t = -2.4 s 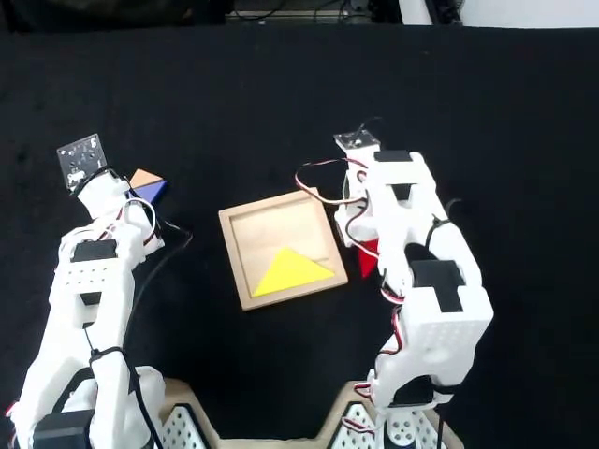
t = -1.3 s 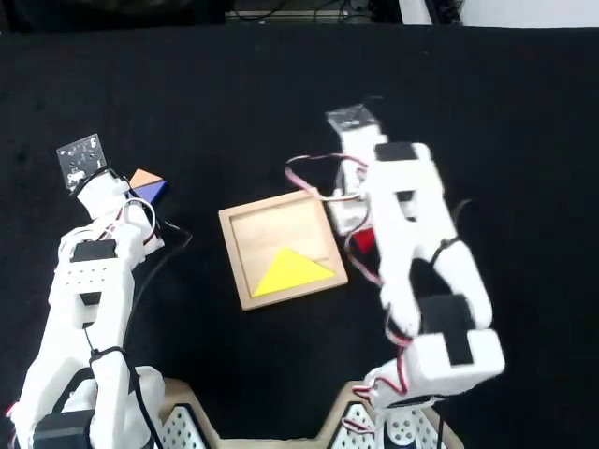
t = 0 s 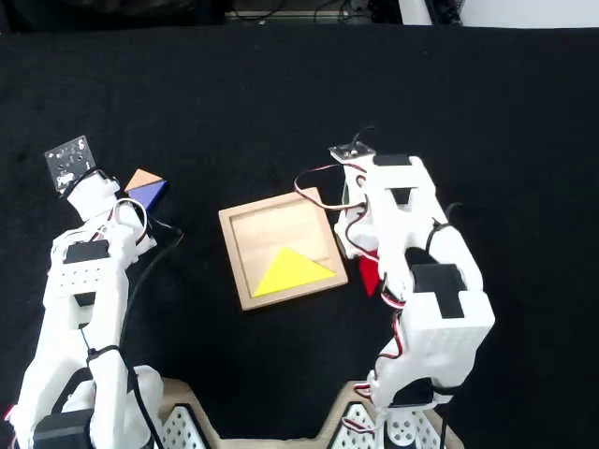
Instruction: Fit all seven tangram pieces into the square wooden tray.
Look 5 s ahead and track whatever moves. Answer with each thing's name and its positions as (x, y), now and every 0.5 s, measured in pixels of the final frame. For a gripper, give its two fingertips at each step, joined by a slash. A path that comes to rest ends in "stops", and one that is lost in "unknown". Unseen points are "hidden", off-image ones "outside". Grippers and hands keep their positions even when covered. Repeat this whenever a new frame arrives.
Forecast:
red large triangle: (376, 254) (363, 242) (349, 230) (329, 223) (281, 233) (262, 242) (263, 250) (256, 253) stops
left gripper: (137, 241)/(123, 249) (136, 241)/(122, 249) (135, 241)/(121, 249) (131, 240)/(117, 249) (115, 240)/(102, 250) (109, 240)/(96, 251) (109, 240)/(96, 251) (109, 240)/(96, 251) (110, 240)/(98, 250) (120, 240)/(106, 249) (130, 238)/(116, 246)
right gripper: (362, 249)/(388, 243) (350, 240)/(376, 233) (338, 231)/(364, 223) (319, 226)/(344, 216) (269, 238)/(293, 226) (249, 246)/(272, 234) (251, 250)/(274, 239) (260, 253)/(279, 244) (267, 260)/(285, 252) (317, 222)/(335, 215) (351, 257)/(369, 253)

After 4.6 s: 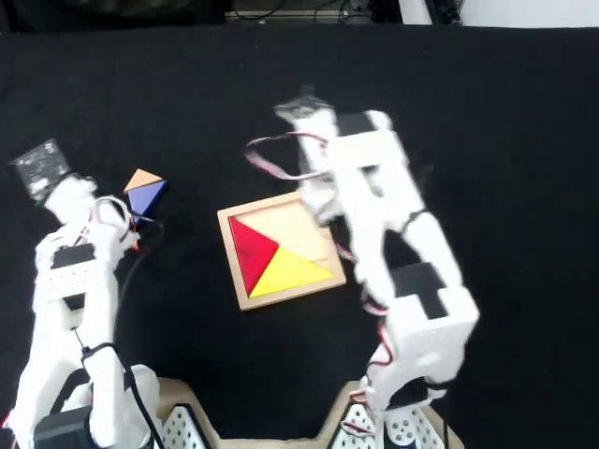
red large triangle: (252, 253) (248, 252) (235, 251) stops
square wooden tray: (281, 249) (277, 249) (264, 250) stops
yellow large triangle: (288, 273) (284, 273) (266, 274) stops
orange parallelogram: (124, 225) hidden (124, 225) (124, 225) (124, 225) (126, 225) (122, 228) (118, 231) (140, 229) (224, 227) (292, 238)
left gripper: (122, 239)/(108, 249) (130, 237)/(116, 246) (128, 225)/(110, 233) (124, 191)/(95, 199) (128, 220)/(100, 225) (145, 223)/(109, 227) (140, 222)/(107, 231) (134, 215)/(106, 231) (156, 210)/(130, 226) (238, 207)/(214, 223) (304, 225)/(282, 237)
right gripper: (327, 214)/(345, 208) (346, 256)/(364, 251) (329, 247)/(347, 240) (338, 235)/(356, 230) (348, 224)/(366, 220) (348, 225)/(366, 220) (348, 225)/(366, 221) (348, 225)/(366, 221) (361, 224)/(379, 222) (392, 218)/(411, 220) (412, 211)/(430, 215)

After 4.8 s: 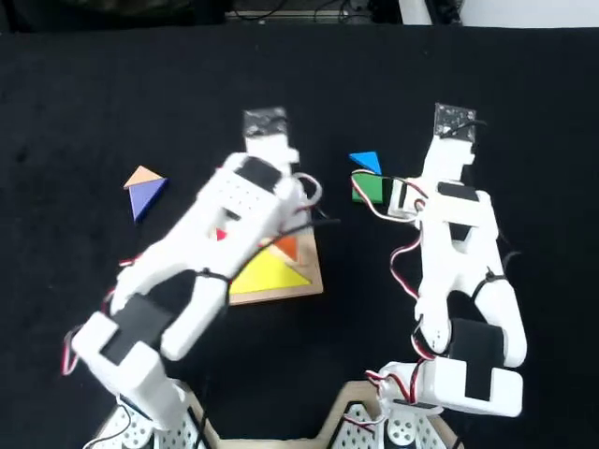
orange parallelogram: (285, 234) (302, 245) (300, 249) (298, 254) stops
left gripper: (298, 220)/(275, 233) (314, 233)/(292, 244) (311, 236)/(290, 248) (309, 239)/(287, 252) (307, 241)/(284, 253) (308, 242)/(284, 251) (315, 227)/(289, 235) (323, 192)/(295, 201) (229, 132)/(202, 141) (138, 155)/(116, 163) (117, 181)/(95, 190)

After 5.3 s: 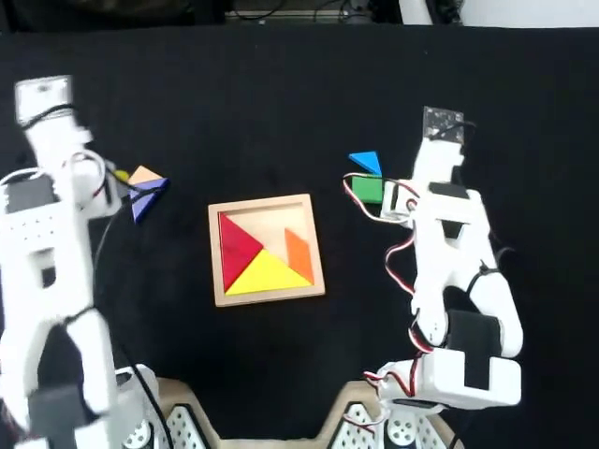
purple medium triangle: (145, 196) (145, 196) (148, 203) (153, 210) (153, 210) (153, 210) (153, 210) (153, 214) (153, 219) (153, 219) hidden
left gripper: (124, 176)/(100, 184) (128, 160)/(106, 174) (139, 183)/(116, 191) (137, 185)/(114, 191) (153, 176)/(122, 187) (162, 174)/(129, 185) (162, 178)/(130, 186) (171, 190)/(137, 192) (182, 201)/(145, 197) (185, 199)/(147, 196) (200, 222)/(161, 213)

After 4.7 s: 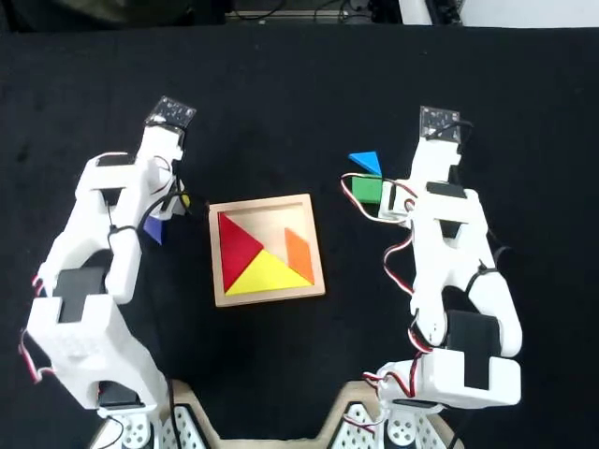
purple medium triangle: (153, 219) hidden hidden (143, 250) (143, 250) hidden hidden hidden hidden hidden hidden
left gripper: (187, 202)/(151, 198) (209, 235)/(168, 223) (171, 285)/(137, 271) (113, 256)/(87, 264) (62, 311)/(47, 325) (54, 344)/(39, 356) (57, 342)/(42, 355) stops
right gripper: (403, 213)/(421, 216) (403, 213)/(421, 216) (403, 213)/(421, 216) (357, 201)/(376, 197) (179, 247)/(194, 230) (141, 264)/(157, 241) (140, 268)/(154, 244) (139, 272)/(152, 246) (141, 265)/(153, 242) (142, 262)/(153, 241) (146, 258)/(157, 238)

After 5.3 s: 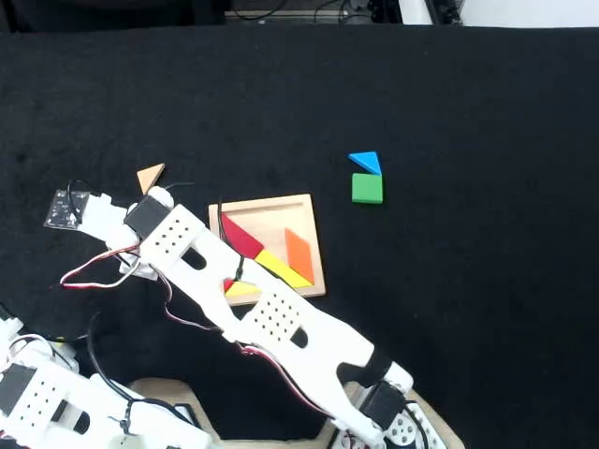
purple medium triangle: hidden hidden (259, 164) (295, 189) (303, 201) (291, 203) (292, 210) (292, 217) (288, 219) (290, 217) (292, 215)
left gripper: (60, 340)/(44, 353) (67, 337)/(51, 349) (67, 336)/(51, 349) (69, 336)/(52, 349) (72, 335)/(55, 348) stops
right gripper: (148, 256)/(159, 236) (157, 227)/(169, 208) (236, 179)/(254, 164) (288, 196)/(307, 183) (297, 208)/(315, 195) (285, 211)/(302, 196) (286, 218)/(302, 203) (286, 225)/(302, 209) (282, 227)/(299, 211) (280, 224)/(299, 206) (278, 222)/(299, 203)

